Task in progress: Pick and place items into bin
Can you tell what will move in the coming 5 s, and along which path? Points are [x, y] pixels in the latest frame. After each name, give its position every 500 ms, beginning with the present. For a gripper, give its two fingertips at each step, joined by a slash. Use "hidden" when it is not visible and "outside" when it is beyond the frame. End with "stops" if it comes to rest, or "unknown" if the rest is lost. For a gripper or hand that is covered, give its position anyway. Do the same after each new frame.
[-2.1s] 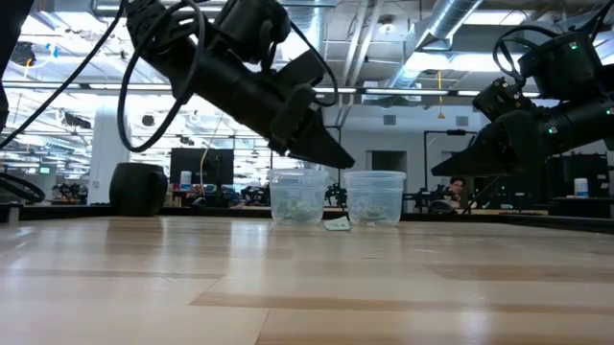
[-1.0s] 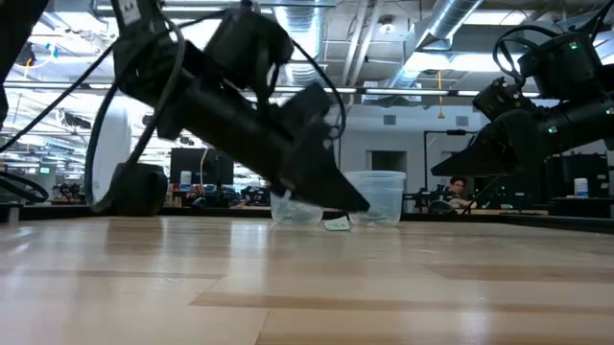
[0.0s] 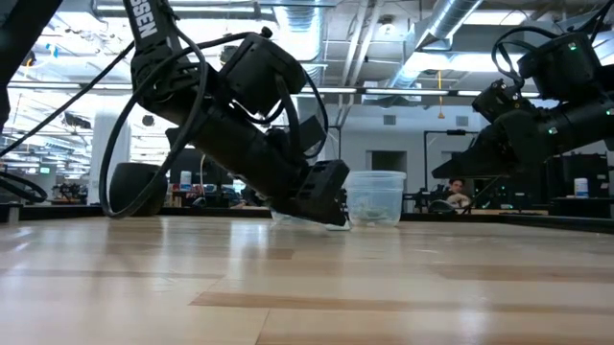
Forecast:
robot's left gripper: [330, 216]/[343, 218] [337, 224]/[339, 225] [347, 205]/[348, 205] [341, 210]/[350, 213] [334, 225]/[342, 228] [333, 233]/[333, 233] [336, 232]/[336, 232] [344, 223]/[344, 223] [342, 216]/[350, 221] [333, 233]/[342, 238] [338, 228]/[338, 228]

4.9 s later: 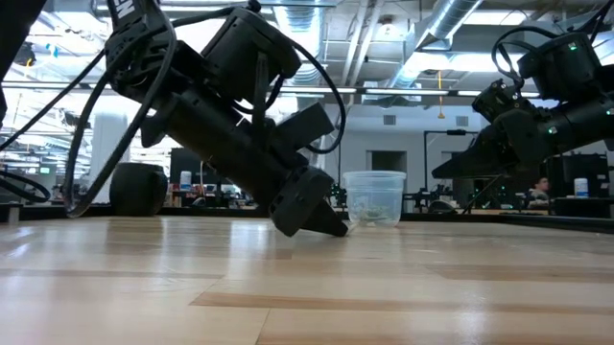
small pale green packet: [342, 226] hidden [302, 207] stops
robot's left gripper: [338, 233]/[338, 233] [344, 152]/[344, 152] [316, 131]/[316, 131] [309, 151]/[309, 151] [306, 151]/[312, 154] [304, 150]/[310, 153] [272, 56]/[277, 53] [183, 64]/[181, 54] [171, 79]/[169, 70] [168, 113]/[169, 107] [170, 102]/[171, 97]
robot's right gripper: [429, 174]/[429, 175] [430, 174]/[429, 175] [430, 175]/[429, 176] [430, 175]/[429, 176] [430, 175]/[429, 176] [432, 168]/[430, 169] [431, 163]/[429, 164] [429, 156]/[427, 158] [436, 106]/[433, 110] [471, 61]/[467, 66] [475, 93]/[473, 96]

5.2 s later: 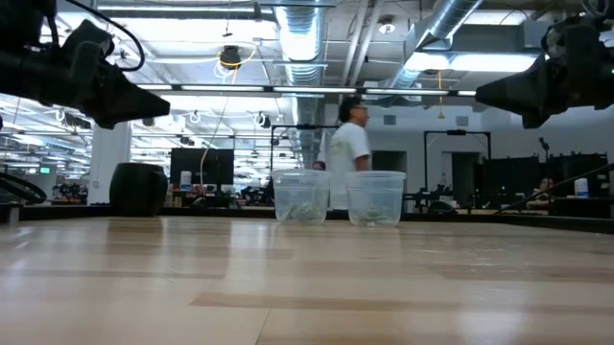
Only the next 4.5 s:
robot's left gripper: [169, 110]/[169, 106] [167, 117]/[167, 113] [167, 117]/[167, 114] [167, 117]/[167, 114] [167, 116]/[167, 113] [163, 84]/[162, 77] stops

